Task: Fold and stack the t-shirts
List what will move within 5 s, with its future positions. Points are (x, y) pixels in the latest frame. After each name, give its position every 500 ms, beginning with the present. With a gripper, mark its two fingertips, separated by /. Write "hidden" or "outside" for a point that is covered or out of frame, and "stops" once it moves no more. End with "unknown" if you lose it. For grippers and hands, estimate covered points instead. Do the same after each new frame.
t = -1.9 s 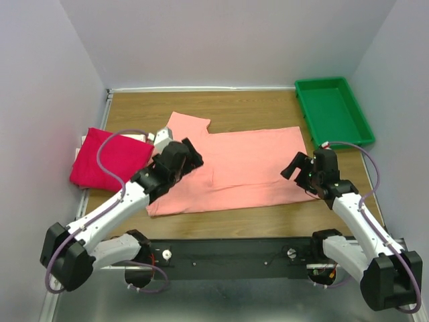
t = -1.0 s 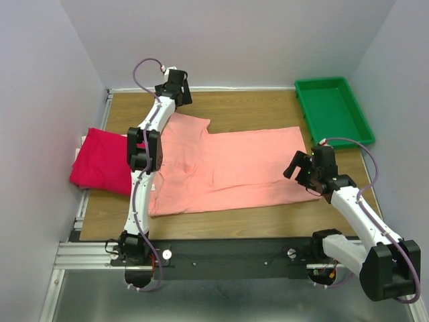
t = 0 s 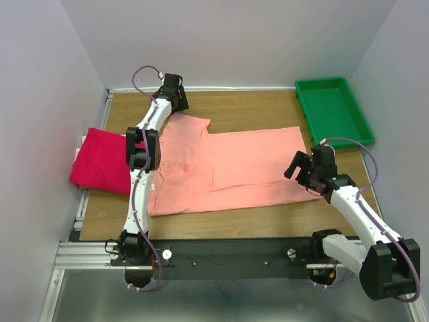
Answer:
robot's left gripper: (169, 113)/(183, 109) (173, 116)/(175, 115) (177, 120)/(177, 120) (177, 117)/(177, 117) stops
robot's right gripper: (286, 173)/(306, 182) (286, 172)/(306, 181) (288, 170)/(308, 179) (285, 126)/(304, 136) (279, 121)/(297, 128) (285, 128)/(299, 133) (290, 129)/(294, 131) (289, 129)/(292, 130) (285, 124)/(292, 127) (288, 129)/(293, 131) (290, 130)/(290, 130)

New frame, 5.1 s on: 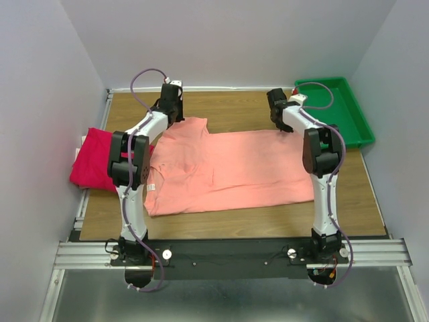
salmon pink t-shirt: (228, 169) (229, 170) (232, 177) (232, 180) (233, 182) stops
robot's left gripper: (178, 116)/(178, 116) (179, 123)/(179, 123) (175, 142)/(175, 142) (170, 150)/(170, 150) (165, 151)/(165, 151) (163, 155)/(163, 155) (156, 181)/(171, 170) (161, 168)/(178, 158) (165, 167)/(181, 158) (163, 171)/(179, 162) (162, 171)/(178, 161)
robot's right gripper: (291, 131)/(291, 131) (294, 141)/(294, 141) (297, 154)/(297, 154) (301, 158)/(301, 158) (303, 156)/(303, 156) (304, 153)/(304, 153) (305, 170)/(316, 176) (265, 158)/(285, 163) (192, 163)/(203, 156) (180, 183)/(189, 175) (204, 213)/(215, 201)

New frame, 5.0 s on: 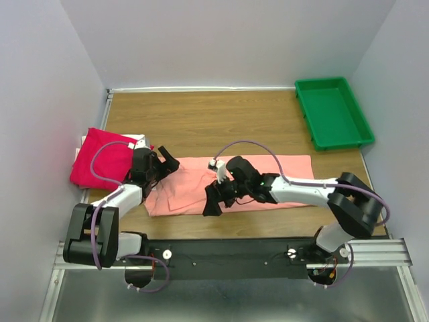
salmon pink t-shirt: (233, 184) (234, 184) (234, 181) (245, 172) (241, 178) (237, 177) (237, 177) (237, 177) (236, 175) (231, 162) (231, 160)
robot's left gripper: (162, 170)/(178, 161) (181, 167)/(198, 162) (195, 181)/(213, 176) (229, 131)/(247, 128) (235, 129)/(253, 128) (236, 129)/(254, 129) (221, 115)/(241, 117) (185, 179)/(205, 177) (184, 191)/(202, 187) (186, 196)/(204, 192) (202, 226)/(216, 224)
robot's right gripper: (204, 213)/(215, 201) (255, 162)/(274, 167) (261, 159)/(279, 166) (256, 195)/(272, 201) (243, 212)/(258, 215) (237, 216)/(253, 218) (240, 206)/(257, 207) (224, 166)/(245, 166) (221, 153)/(241, 153) (216, 139)/(236, 141) (223, 137)/(244, 139)

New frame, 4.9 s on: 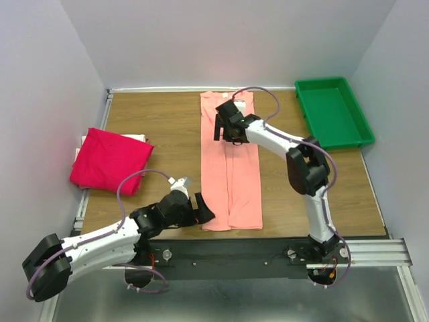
salmon pink t-shirt: (231, 160) (231, 160) (231, 160) (231, 160) (231, 160) (229, 152) (230, 141) (229, 135) stops
robot's left gripper: (197, 218)/(214, 215) (206, 233)/(211, 232) (208, 229)/(208, 229) (207, 228)/(207, 228) (208, 227)/(208, 227) (216, 207)/(216, 207) (217, 163)/(217, 163) (213, 142)/(213, 142) (210, 136)/(210, 136) (201, 137)/(221, 134) (197, 155)/(216, 152)
robot's right gripper: (219, 138)/(239, 140) (242, 165)/(263, 168) (249, 201)/(268, 203) (248, 221)/(263, 224) (256, 229)/(256, 229) (249, 202)/(249, 202) (248, 164)/(248, 164) (250, 143)/(250, 143) (249, 138)/(249, 138) (245, 135)/(255, 137) (249, 152)/(265, 157)

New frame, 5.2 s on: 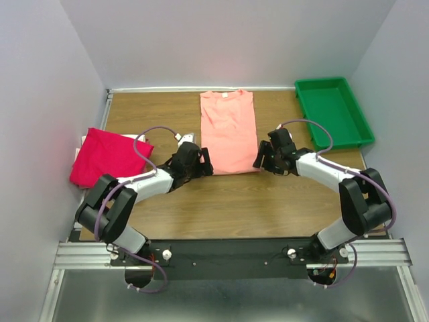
salmon pink t-shirt: (229, 133) (229, 133) (231, 140) (234, 147) (235, 152) (237, 156) (237, 153) (237, 149) (235, 147) stops
robot's left gripper: (193, 170)/(212, 167) (199, 172)/(210, 170) (207, 172)/(207, 172) (213, 204)/(213, 204) (220, 195)/(220, 195) (210, 175)/(210, 175) (206, 148)/(206, 148) (206, 131)/(206, 131) (204, 127)/(204, 127) (192, 127)/(210, 123) (213, 143)/(231, 141)
robot's right gripper: (254, 165)/(269, 169) (254, 170)/(261, 172) (255, 172)/(255, 172) (266, 203)/(266, 203) (272, 190)/(272, 190) (278, 163)/(278, 163) (273, 139)/(273, 139) (271, 127)/(271, 127) (262, 124)/(262, 124) (251, 118)/(268, 125) (246, 146)/(259, 153)

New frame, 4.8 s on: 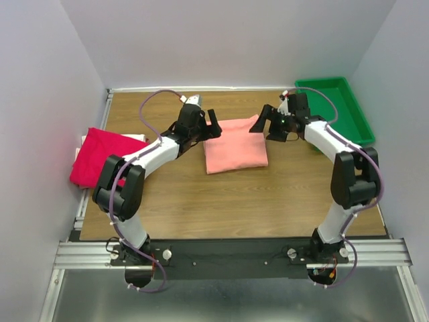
salmon pink t-shirt: (235, 145) (235, 145) (235, 145) (235, 145) (234, 144) (226, 147) (201, 154) (149, 153) (135, 156) (122, 152) (112, 150)
robot's left gripper: (202, 133)/(221, 130) (210, 153)/(227, 151) (200, 156)/(219, 153) (196, 150)/(215, 146) (204, 148)/(218, 147) (208, 148)/(208, 148) (179, 150)/(179, 150) (145, 145)/(145, 145) (123, 145)/(123, 145) (104, 138)/(104, 138) (89, 139)/(89, 139)
robot's right gripper: (249, 132)/(265, 139) (243, 152)/(255, 160) (250, 150)/(264, 155) (266, 162)/(282, 166) (268, 164)/(283, 168) (269, 166)/(286, 170) (271, 165)/(288, 170) (275, 163)/(293, 168) stops

